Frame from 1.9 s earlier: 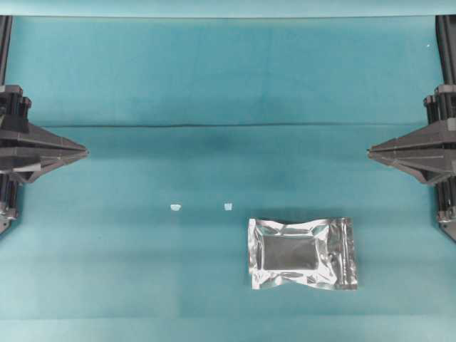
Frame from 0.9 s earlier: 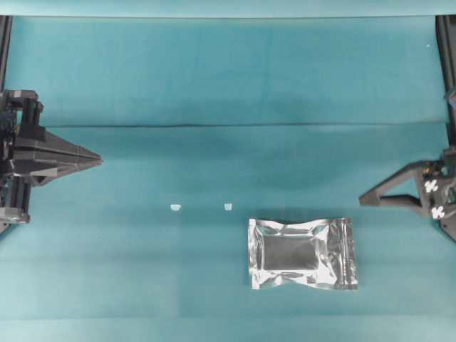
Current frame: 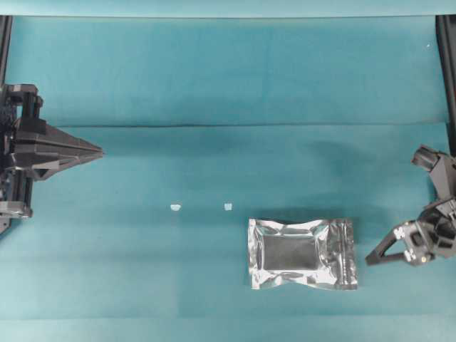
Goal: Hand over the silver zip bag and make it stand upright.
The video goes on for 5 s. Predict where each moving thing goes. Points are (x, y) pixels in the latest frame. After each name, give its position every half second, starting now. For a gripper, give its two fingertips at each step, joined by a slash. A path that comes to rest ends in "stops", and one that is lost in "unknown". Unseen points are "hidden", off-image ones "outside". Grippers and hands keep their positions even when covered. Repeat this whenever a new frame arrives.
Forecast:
silver zip bag: (302, 254) (302, 254) (302, 254) (302, 254) (302, 254) (302, 254) (302, 254) (301, 254) (304, 261) (319, 248) (305, 229)
robot's right gripper: (372, 259)/(373, 258) (365, 246)/(387, 247) (356, 238)/(384, 239) (343, 239)/(371, 239) (329, 245)/(356, 244) (329, 247)/(354, 245) (341, 248)/(349, 247) (343, 249)/(345, 249) (345, 257)/(347, 257) (351, 240)/(352, 238) (349, 201)/(350, 197)

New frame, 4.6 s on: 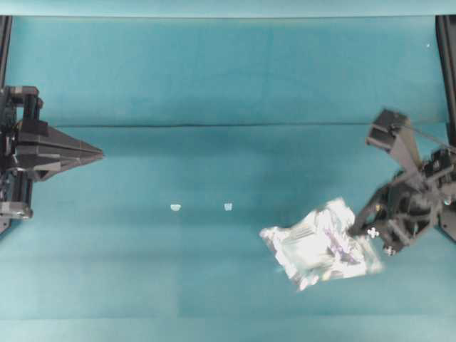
silver zip bag: (322, 246) (302, 226) (282, 206) (266, 197) (252, 195) (239, 193) (239, 193) (238, 192) stops
robot's left gripper: (104, 153)/(104, 153) (104, 153)/(104, 153) (104, 153)/(104, 153) (106, 159)/(106, 159) (105, 160)/(105, 160) (105, 163)/(105, 163) (105, 163)/(105, 163) (105, 163)/(105, 163) (132, 171)/(132, 171) (152, 158)/(151, 202) (197, 170)/(199, 211)
robot's right gripper: (352, 232)/(353, 229) (347, 200)/(348, 196) (315, 198)/(316, 194) (265, 192)/(265, 187) (243, 183)/(243, 178) (235, 181)/(235, 176) (235, 183)/(235, 178) (235, 181)/(234, 176) (234, 181)/(233, 176) (229, 181)/(229, 176) (230, 181)/(229, 176)

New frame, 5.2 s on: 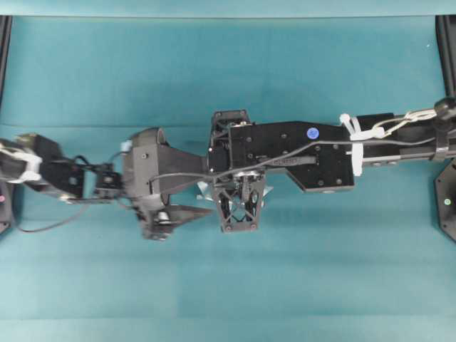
silver zip bag: (234, 192) (234, 192) (234, 192) (233, 191) (233, 191) (231, 190) (230, 190) (228, 188) stops
robot's left gripper: (212, 172)/(215, 212) (233, 169)/(237, 208) (239, 173)/(242, 203) (239, 182)/(241, 196) (239, 182)/(241, 196) (239, 184)/(241, 197) (237, 187)/(238, 199) (236, 188)/(236, 200) (231, 188)/(232, 201) stops
robot's right gripper: (230, 181)/(230, 176) (229, 182)/(228, 177) (230, 182)/(229, 177) (230, 181)/(230, 176) (230, 184)/(230, 178) (233, 212)/(229, 162) (224, 203)/(226, 150) (239, 214)/(241, 157) (243, 217)/(244, 158) stops

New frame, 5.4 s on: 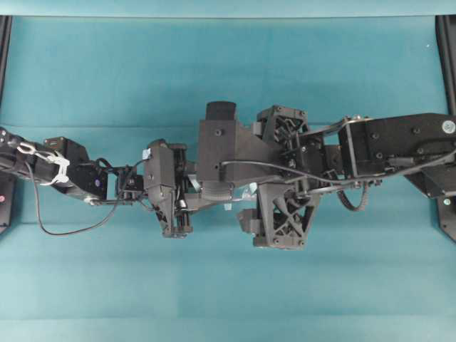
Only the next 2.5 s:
robot's right gripper: (242, 218)/(245, 159) (253, 216)/(256, 159) (271, 214)/(274, 157) (278, 213)/(282, 156) stops

